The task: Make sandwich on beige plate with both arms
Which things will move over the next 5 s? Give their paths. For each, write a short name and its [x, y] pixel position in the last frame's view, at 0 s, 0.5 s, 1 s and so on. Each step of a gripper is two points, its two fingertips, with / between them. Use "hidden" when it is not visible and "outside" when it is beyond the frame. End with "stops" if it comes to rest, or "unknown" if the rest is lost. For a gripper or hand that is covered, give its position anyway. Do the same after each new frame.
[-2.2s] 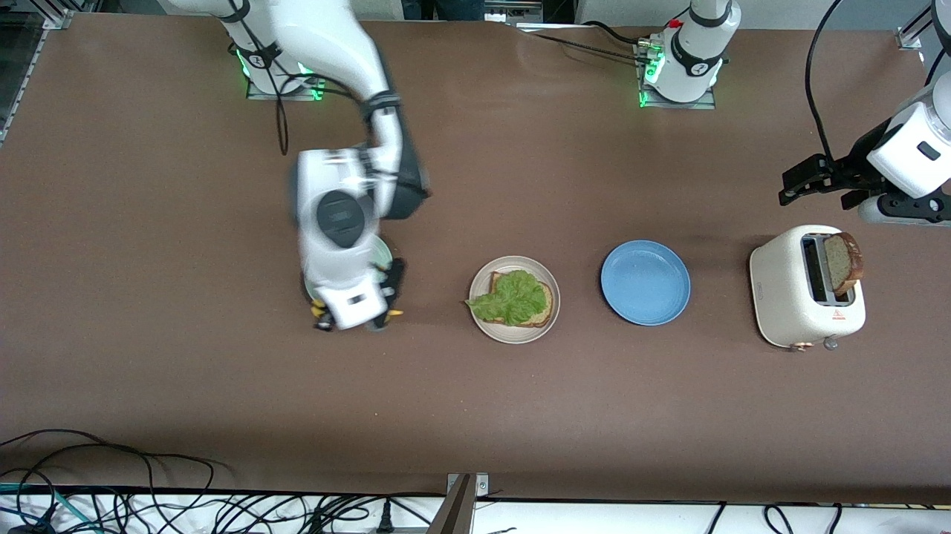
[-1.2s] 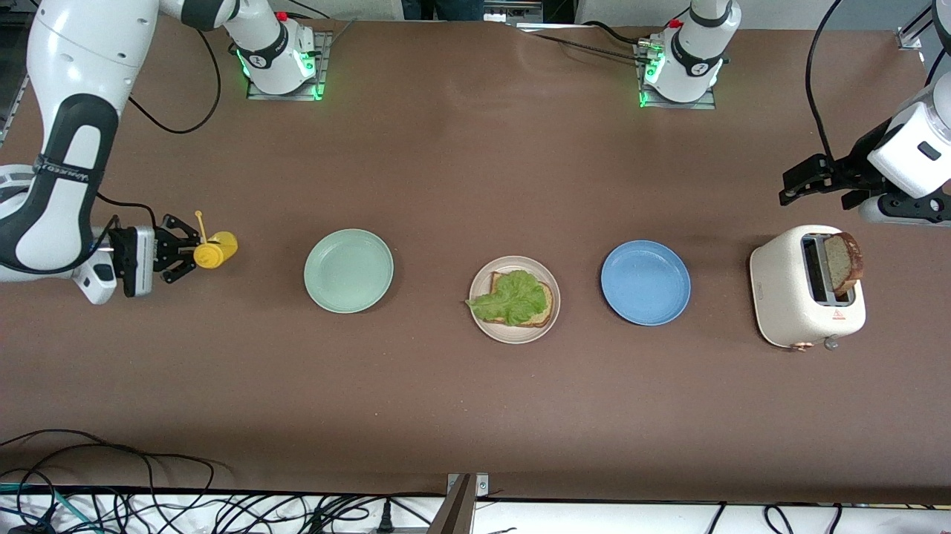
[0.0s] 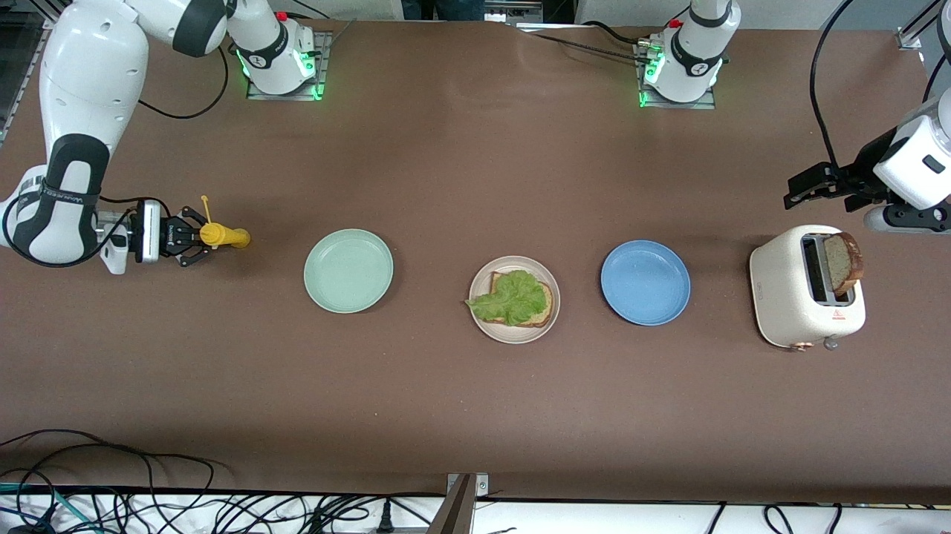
slice of bread: [842, 263] [842, 263] [842, 263] [843, 263] [846, 264] [840, 261] [824, 255] [743, 247] [650, 241] [579, 251] [543, 273]
robot's left gripper: [787, 203]/[844, 205] [821, 235]/[873, 231] [843, 251]/[895, 251] [832, 261]/[868, 262] [843, 260]/[849, 260] [863, 253]/[868, 253] [846, 243]/[852, 244] [759, 232]/[764, 233] [657, 227]/[661, 228] [588, 247]/[592, 248] [556, 267]/[559, 268]
robot's right gripper: [230, 240]/[230, 235] [231, 250]/[231, 228] [218, 257]/[221, 220] [171, 265]/[178, 228] [142, 286]/[157, 247] [172, 280]/[201, 250] [168, 262]/[204, 249] [137, 246]/[182, 241] [139, 246]/[188, 244] [131, 248]/[183, 244] [113, 249]/[166, 245]

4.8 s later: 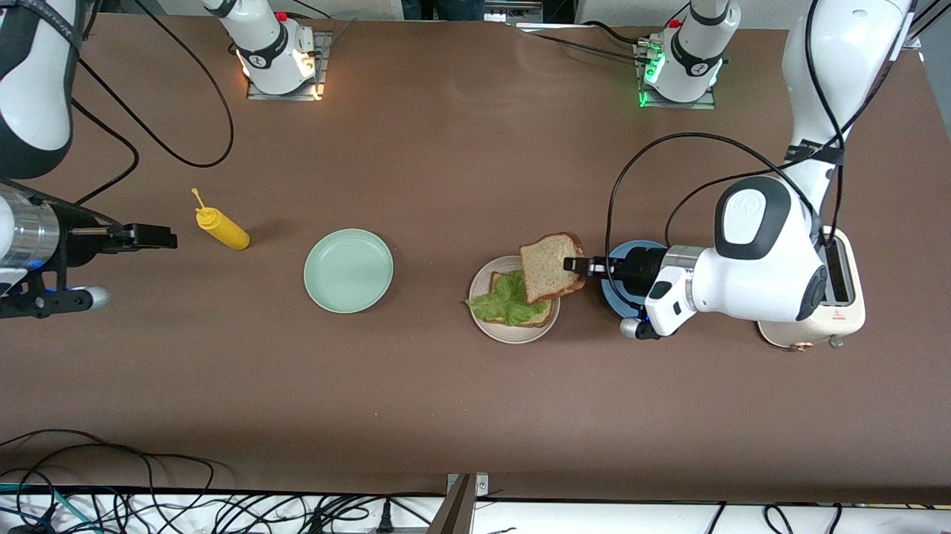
slice of bread: [553, 267] [530, 280] [517, 287] stops
robot's left gripper: [566, 261]/[569, 262] [548, 276]/[550, 276] [532, 284]/[533, 285] [531, 282]/[534, 288] [550, 289]/[558, 302] [587, 298]/[597, 315] [622, 278]/[639, 299] [679, 248]/[715, 272] [772, 235]/[826, 253] [788, 201]/[848, 214] [780, 192]/[839, 203]
robot's right gripper: [120, 246]/[174, 241] [116, 252]/[169, 248] [134, 245]/[187, 239] stops

